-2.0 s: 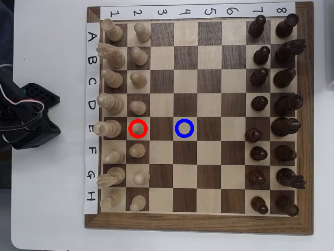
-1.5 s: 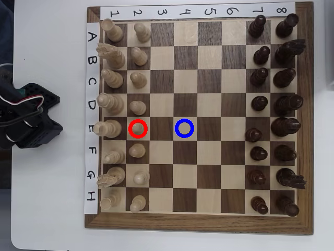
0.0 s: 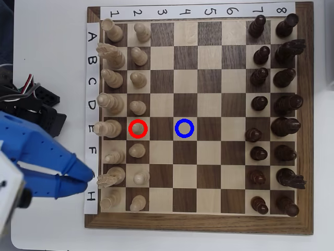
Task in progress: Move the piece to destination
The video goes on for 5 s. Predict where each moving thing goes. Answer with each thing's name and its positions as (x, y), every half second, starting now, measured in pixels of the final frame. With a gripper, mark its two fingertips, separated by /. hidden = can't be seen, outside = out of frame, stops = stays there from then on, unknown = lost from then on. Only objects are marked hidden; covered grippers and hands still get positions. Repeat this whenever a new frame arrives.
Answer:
gripper: (94, 180)/(94, 180) (107, 161)/(107, 161) (117, 151)/(117, 151) (120, 145)/(120, 145) (122, 135)/(122, 135) (126, 133)/(126, 134) (130, 128)/(129, 133) (136, 122)/(134, 130) (142, 122)/(139, 137) stops

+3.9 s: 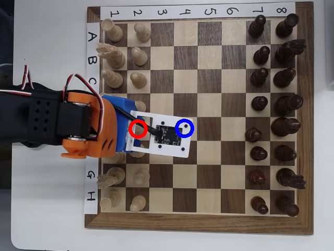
gripper: (143, 123)/(139, 136) (142, 123)/(138, 137) (143, 123)/(139, 137) (141, 120)/(138, 134) (140, 116)/(137, 128) (141, 116)/(138, 128) (142, 119)/(139, 127) (145, 122)/(144, 127) (139, 121)/(137, 126) (128, 120)/(127, 125) (141, 121)/(140, 126)

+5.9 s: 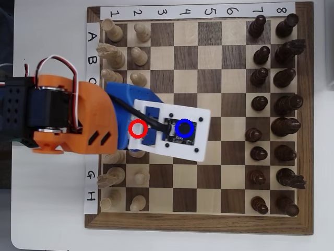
gripper: (176, 117)/(174, 124) (192, 118)/(191, 125) (195, 119)/(194, 125) (196, 123)/(195, 129) (196, 129)/(195, 134) (196, 129)/(195, 134) (194, 127)/(192, 132) (188, 119)/(187, 124) (187, 117)/(186, 122) (193, 117)/(192, 123) (194, 128)/(192, 133)

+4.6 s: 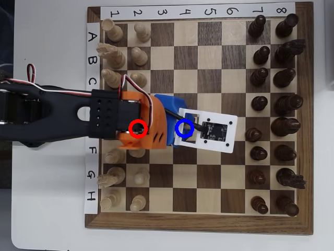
light wooden pawn: (186, 126) (186, 130) (182, 132) (182, 126) (180, 120) (181, 122) (183, 126) (184, 127) stops
gripper: (193, 119)/(192, 124) (194, 129)/(192, 135) (190, 130)/(188, 135) (183, 117)/(180, 128) (181, 106)/(179, 117) (183, 111)/(182, 118) (186, 117)/(184, 123) (190, 122)/(188, 129) (188, 122)/(186, 129) (187, 122)/(185, 129) (187, 122)/(184, 135)

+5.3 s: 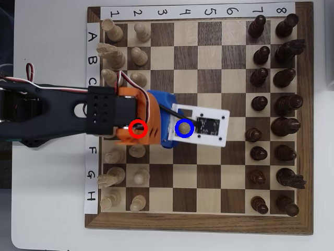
gripper: (184, 116)/(179, 136) (181, 107)/(176, 132) (159, 103)/(159, 128) (70, 141)/(67, 153) (2, 241)/outside outside (29, 242)/(29, 242) (39, 225)/(39, 225) (43, 217)/(43, 217) (44, 204)/(44, 204) (45, 198)/(45, 198)

